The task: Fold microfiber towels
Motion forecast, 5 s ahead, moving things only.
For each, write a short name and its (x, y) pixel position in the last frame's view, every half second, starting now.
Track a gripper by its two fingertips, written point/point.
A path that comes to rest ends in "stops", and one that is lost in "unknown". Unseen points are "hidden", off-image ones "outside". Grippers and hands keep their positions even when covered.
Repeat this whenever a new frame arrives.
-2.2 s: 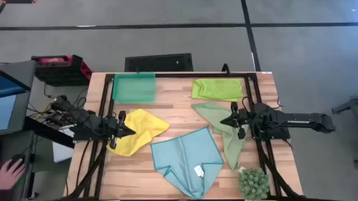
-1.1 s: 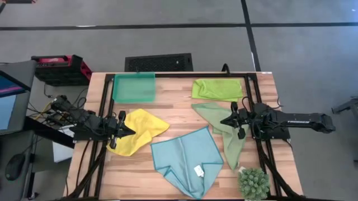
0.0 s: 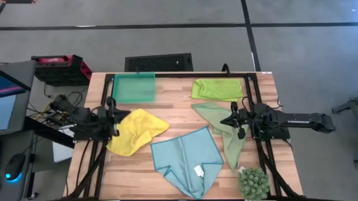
robot's left gripper: (131, 111)/(131, 111) (129, 102)/(129, 102) (137, 131)/(137, 131) (138, 132)/(139, 134) (143, 133)/(143, 136) (145, 141)/(145, 143) (155, 142)/(155, 146) (158, 143)/(157, 149) (156, 142)/(155, 147) (154, 146)/(154, 148) (158, 141)/(158, 141)
robot's right gripper: (220, 123)/(220, 122) (220, 123)/(220, 122) (220, 119)/(220, 118) (220, 119)/(220, 117) (223, 115)/(223, 114) (221, 116)/(221, 115) (220, 119)/(220, 118) (222, 121)/(222, 121) (222, 121)/(222, 121) (222, 122)/(222, 121) (219, 123)/(219, 122)

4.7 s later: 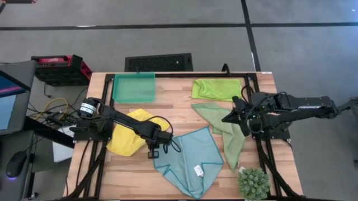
blue microfiber towel: (189, 159) (188, 157) (187, 155) (186, 155) (186, 155) (186, 154) (185, 151) (182, 140) (178, 122) (175, 101) (177, 89)
robot's left gripper: (155, 147)/(155, 147) (155, 138)/(155, 138) (151, 136)/(151, 136) (151, 136)/(151, 136) (151, 136)/(151, 136) (151, 136)/(151, 136) (151, 136)/(151, 136) (151, 130)/(151, 130) (149, 110)/(149, 110) (148, 84)/(148, 84) (142, 68)/(142, 68)
robot's right gripper: (222, 121)/(222, 120) (214, 125)/(213, 123) (207, 132)/(207, 127) (207, 134)/(208, 129) (206, 132)/(207, 126) (208, 132)/(208, 127) (209, 130)/(209, 130) (205, 126)/(205, 126) (205, 102)/(205, 102) (206, 76)/(206, 76) (211, 63)/(211, 63)

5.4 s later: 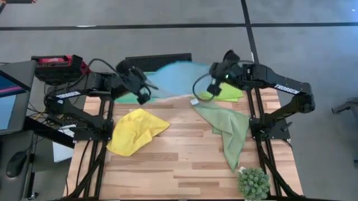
blue microfiber towel: (178, 80) (183, 114) (182, 125) (182, 124) (182, 123) stops
robot's left gripper: (147, 80)/(147, 80) (149, 120)/(149, 120) (150, 147)/(150, 147) (150, 143)/(150, 143) (144, 133)/(144, 133) (146, 123)/(146, 123) (147, 120)/(147, 120) (147, 116)/(148, 118) (149, 124)/(152, 129) (155, 135)/(156, 141) (152, 134)/(154, 139)
robot's right gripper: (212, 72)/(212, 71) (216, 110)/(216, 110) (217, 137)/(217, 137) (217, 129)/(217, 129) (212, 118)/(212, 118) (211, 110)/(211, 110) (209, 108)/(209, 107) (208, 109)/(209, 106) (207, 114)/(210, 108) (207, 118)/(209, 112) (206, 118)/(209, 112)

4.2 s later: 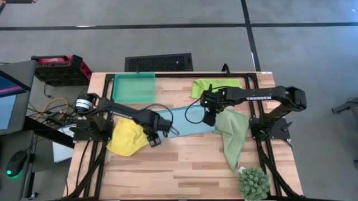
blue microfiber towel: (181, 121) (181, 121) (181, 121) (182, 121) (185, 121) (190, 120) (194, 119) (198, 119) stops
robot's left gripper: (150, 132)/(152, 137) (155, 134)/(156, 139) (152, 134)/(154, 140) (153, 137)/(153, 137) (160, 132)/(160, 132) (175, 119)/(175, 119) (188, 115)/(188, 115) (202, 116)/(202, 116) (202, 116)/(202, 117) (196, 113)/(196, 118) (179, 99)/(180, 105)
robot's right gripper: (207, 116)/(209, 110) (206, 118)/(209, 112) (206, 118)/(209, 112) (206, 118)/(209, 112) (208, 114)/(210, 109) (211, 111)/(213, 106) (213, 109)/(215, 104) (213, 109)/(216, 103) (214, 109)/(216, 103) (215, 112)/(217, 106) (206, 128)/(205, 122)

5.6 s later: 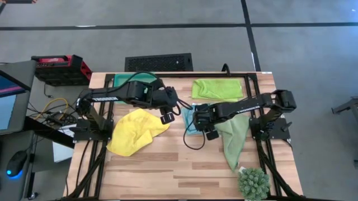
robot's left gripper: (170, 100)/(172, 105) (169, 100)/(171, 106) (169, 100)/(170, 106) (169, 100)/(170, 106) (168, 101)/(170, 106) (168, 101)/(170, 107) (167, 101)/(169, 107) (167, 101)/(169, 107) (167, 101)/(169, 107) (166, 101)/(168, 107) (173, 114)/(175, 118)
robot's right gripper: (204, 127)/(202, 121) (203, 127)/(202, 122) (203, 122)/(202, 121) (203, 113)/(204, 113) (211, 108)/(211, 108) (211, 108)/(213, 107) (208, 113)/(211, 110) (197, 131)/(197, 127) (199, 118)/(201, 114) (206, 112)/(207, 108) (209, 112)/(210, 108)

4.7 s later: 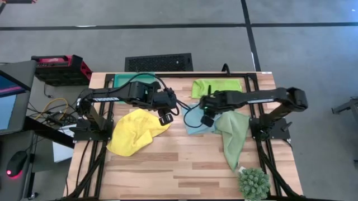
blue microfiber towel: (200, 118) (200, 118) (200, 118) (200, 118) (200, 118) (201, 118) (201, 118) (199, 117) (196, 116) (186, 110) (175, 100)
robot's left gripper: (167, 103)/(169, 108) (179, 119)/(181, 123) (177, 116)/(181, 118) (177, 112)/(180, 113) (182, 117)/(186, 119) (183, 118)/(187, 120) (184, 117)/(187, 119) (185, 117)/(185, 117) (180, 113)/(180, 113) (172, 105)/(172, 105) (165, 93)/(165, 93)

